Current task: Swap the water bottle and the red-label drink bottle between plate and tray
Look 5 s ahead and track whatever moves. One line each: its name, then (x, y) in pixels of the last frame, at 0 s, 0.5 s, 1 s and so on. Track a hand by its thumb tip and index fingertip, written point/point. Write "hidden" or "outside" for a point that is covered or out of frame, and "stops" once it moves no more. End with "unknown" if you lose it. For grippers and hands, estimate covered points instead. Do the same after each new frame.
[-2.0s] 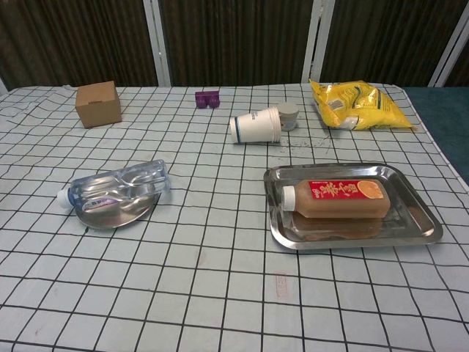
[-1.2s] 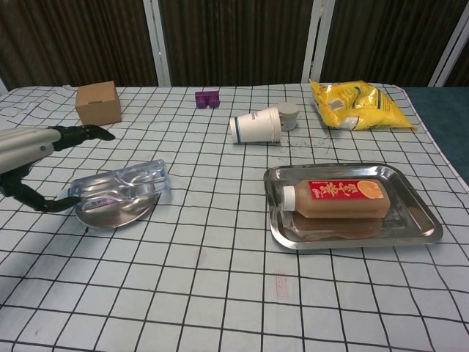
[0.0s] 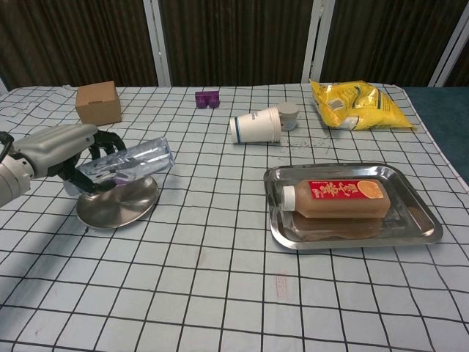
clear water bottle: (122, 166) (163, 119) (196, 130) (208, 143) (211, 150) stops
red-label drink bottle: (338, 199) (338, 199) (338, 199) (338, 199) (338, 199) (338, 199) (336, 197) (332, 194) (278, 180) (195, 209) (169, 252)
left robot hand: (114, 184)/(123, 150) (154, 136)/(165, 106) (186, 145)/(202, 115) (193, 156)/(216, 120) (163, 162)/(192, 112) (120, 167)/(152, 107) outside outside outside outside outside
right robot hand: outside outside outside outside outside outside (368, 220)/(331, 151) (344, 214)/(322, 162) (284, 205)/(268, 144) (204, 235)/(180, 178) (202, 235)/(161, 155)

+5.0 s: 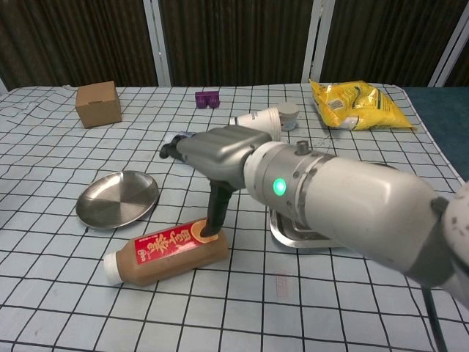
clear water bottle: (210, 153) (210, 153) (210, 153) (210, 155) (209, 161) (205, 127) (338, 128) (380, 173) (365, 197) stops
right robot hand: (202, 235)/(161, 155) (224, 169)/(211, 105) (210, 174)/(206, 119) (199, 183)/(196, 136) (199, 178)/(200, 143) (189, 141)/(193, 104) (321, 150)/(310, 114) (366, 194)/(347, 156) (359, 217)/(328, 164) (363, 217)/(317, 144) outside

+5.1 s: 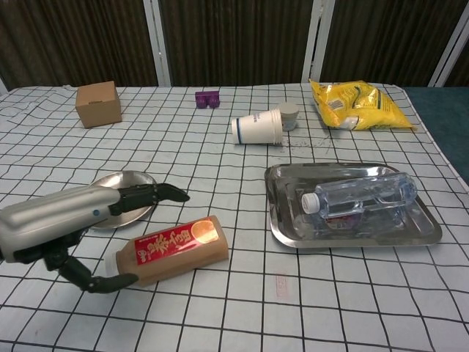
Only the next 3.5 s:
red-label drink bottle: (169, 252) (169, 252) (171, 237) (163, 189) (127, 175) (108, 194) (114, 194) (114, 194)
round steel plate: (117, 199) (117, 199) (117, 199) (117, 199) (118, 200) (121, 201) (128, 201) (128, 201)
left robot hand: (137, 278)/(188, 199) (160, 279)/(204, 210) (167, 263)/(201, 206) (157, 213)/(192, 157) (119, 193)/(154, 150) (99, 209)/(134, 169) (93, 194)/(130, 138) outside

